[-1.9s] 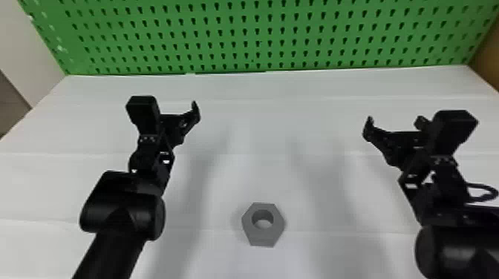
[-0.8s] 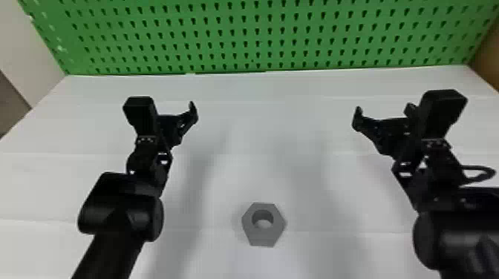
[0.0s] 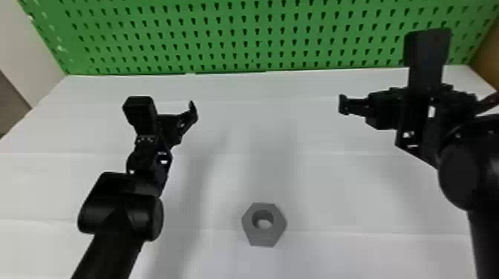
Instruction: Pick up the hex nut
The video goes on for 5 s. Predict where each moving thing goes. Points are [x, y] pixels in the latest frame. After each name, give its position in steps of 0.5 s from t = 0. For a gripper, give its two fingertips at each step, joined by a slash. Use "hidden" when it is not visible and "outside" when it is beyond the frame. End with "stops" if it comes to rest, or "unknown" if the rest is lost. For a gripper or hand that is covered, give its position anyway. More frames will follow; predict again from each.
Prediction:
robot's left gripper: [154, 103]/[194, 103] [154, 101]/[193, 101] [152, 99]/[192, 99] [150, 97]/[190, 97] [149, 95]/[190, 95] stops
robot's right gripper: [341, 102]/[386, 95] [326, 121]/[370, 112] [302, 129]/[342, 117] [274, 148]/[309, 132] [259, 173]/[291, 153] [256, 192]/[287, 170] [258, 205]/[287, 182] [259, 215]/[288, 192] [263, 225]/[292, 202] [267, 226]/[290, 208] [276, 220]/[281, 216]

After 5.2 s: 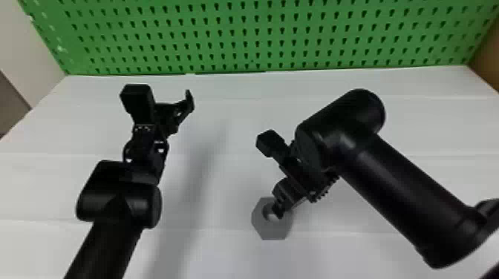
gray hex nut: [272, 218] [271, 210] [276, 186] [290, 155] [315, 135] [342, 124] [370, 113] [379, 112] [381, 112] [378, 113] [375, 113]
robot's left gripper: [149, 91]/[190, 92] [149, 92]/[190, 93] [149, 94]/[190, 94] [149, 97]/[189, 97] [149, 99]/[189, 99] [151, 100]/[191, 99] [152, 101]/[192, 100] [155, 103]/[195, 102] [158, 104]/[198, 104] stops
robot's right gripper: [276, 220]/[281, 216] [274, 212]/[279, 208] [278, 188]/[283, 185] [292, 156]/[298, 155] [318, 127]/[324, 127] [353, 111]/[360, 111] [383, 110]/[391, 111] [394, 110]/[402, 111] [392, 113]/[400, 113] [390, 112]/[398, 113] [387, 112]/[395, 113]

